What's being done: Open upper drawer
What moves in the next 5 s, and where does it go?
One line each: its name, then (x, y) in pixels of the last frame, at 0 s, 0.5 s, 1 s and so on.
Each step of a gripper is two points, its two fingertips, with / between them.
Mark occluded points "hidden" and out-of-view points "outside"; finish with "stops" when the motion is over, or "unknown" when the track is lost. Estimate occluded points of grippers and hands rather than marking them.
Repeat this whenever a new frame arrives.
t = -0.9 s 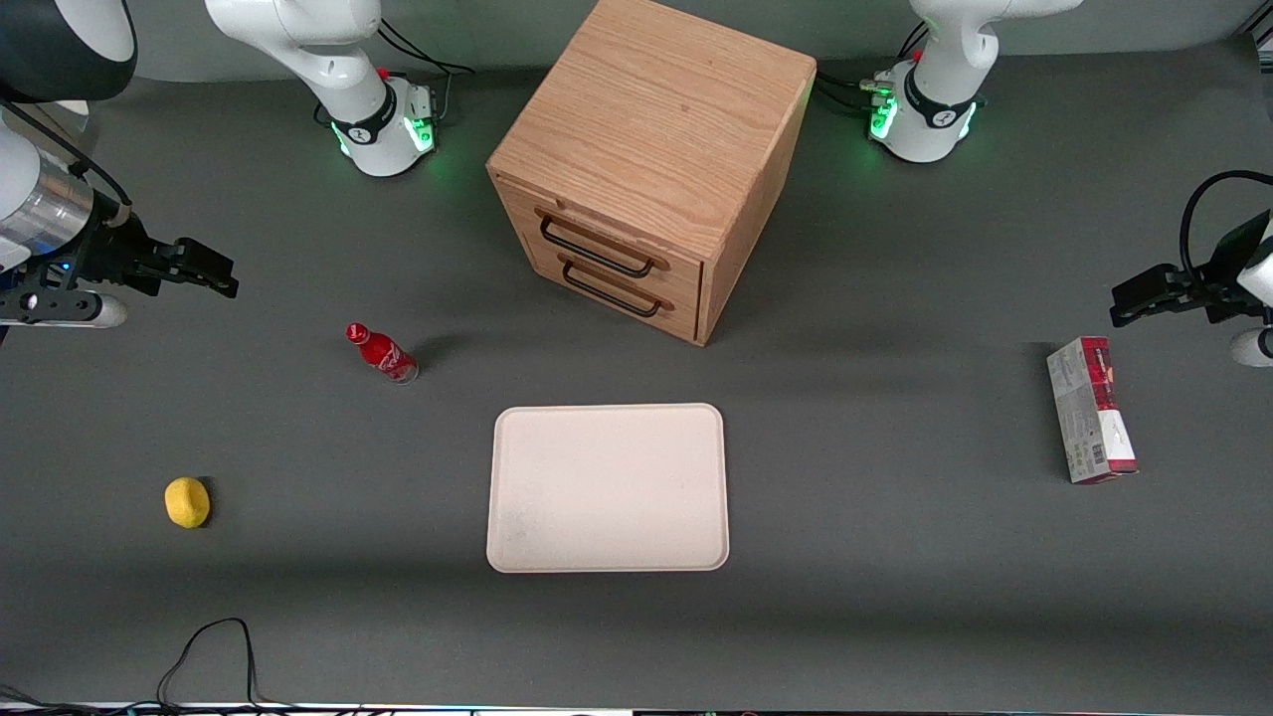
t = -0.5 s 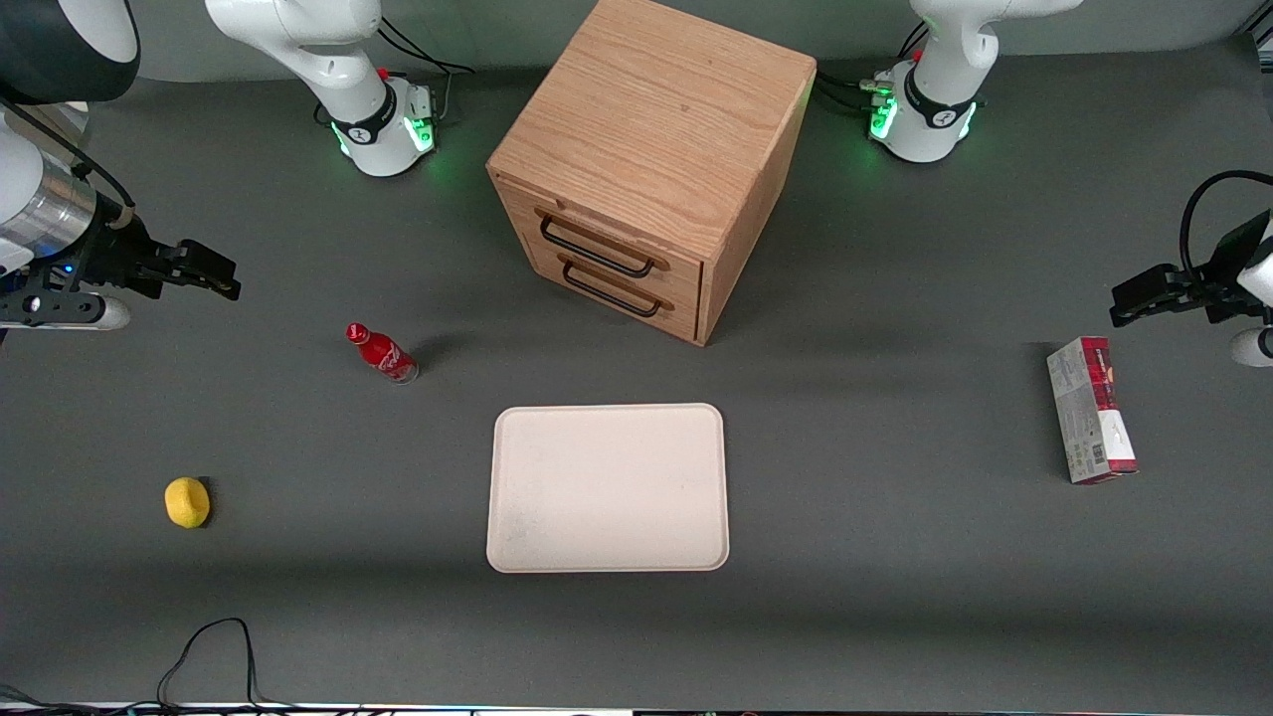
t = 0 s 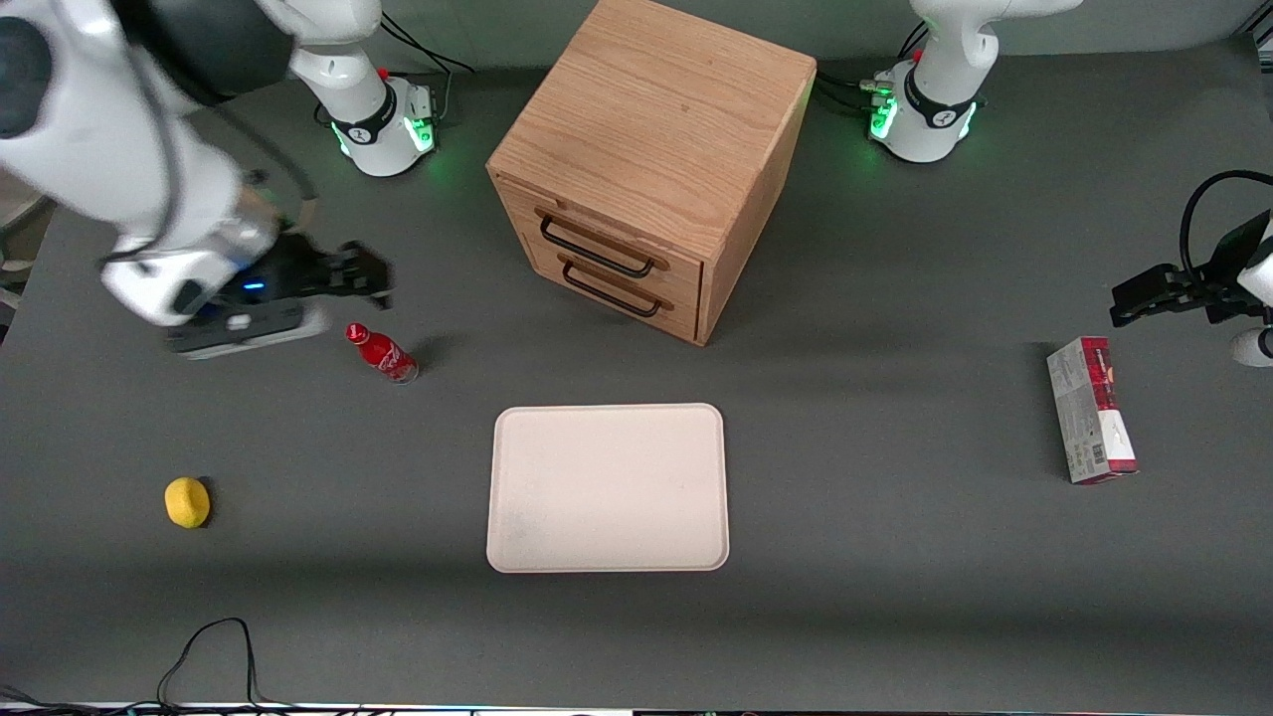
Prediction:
upper wooden drawer with black handle: (639, 183) (639, 183) (639, 183) (639, 183) (636, 187) (613, 225) (591, 263) (572, 293) stops
left gripper: (388, 300)/(386, 271) (558, 219)/(536, 196) (576, 229)/(556, 209) (594, 240)/(575, 223) (608, 252)/(590, 238) (579, 291)/(559, 276) (550, 330)/(529, 315) (526, 359)/(505, 343) (429, 365)/(415, 340) (328, 360)/(322, 329) (284, 352)/(282, 322)

